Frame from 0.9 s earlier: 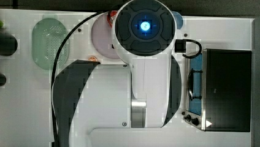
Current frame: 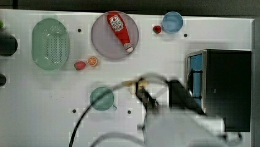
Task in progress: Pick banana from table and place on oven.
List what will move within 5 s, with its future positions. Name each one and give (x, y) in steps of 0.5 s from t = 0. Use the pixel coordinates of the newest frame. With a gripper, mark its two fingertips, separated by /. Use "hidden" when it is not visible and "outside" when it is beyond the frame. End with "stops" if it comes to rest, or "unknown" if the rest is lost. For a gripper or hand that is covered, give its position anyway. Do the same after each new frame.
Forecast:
peeled yellow banana: (136, 86) (136, 86) (136, 86) (136, 86) (136, 86) (136, 84) hidden (160, 55) (198, 72) hidden (215, 78)
gripper: (165, 121)/(146, 96) (146, 92)/(132, 76) (146, 95)/(134, 81) (145, 96)/(135, 83) (139, 98)/(131, 89) (136, 90)/(132, 85) (141, 86)/(136, 81) (157, 70)/(151, 62) (209, 82)/(203, 75) (226, 96)/(221, 89) (231, 93)/(221, 82)

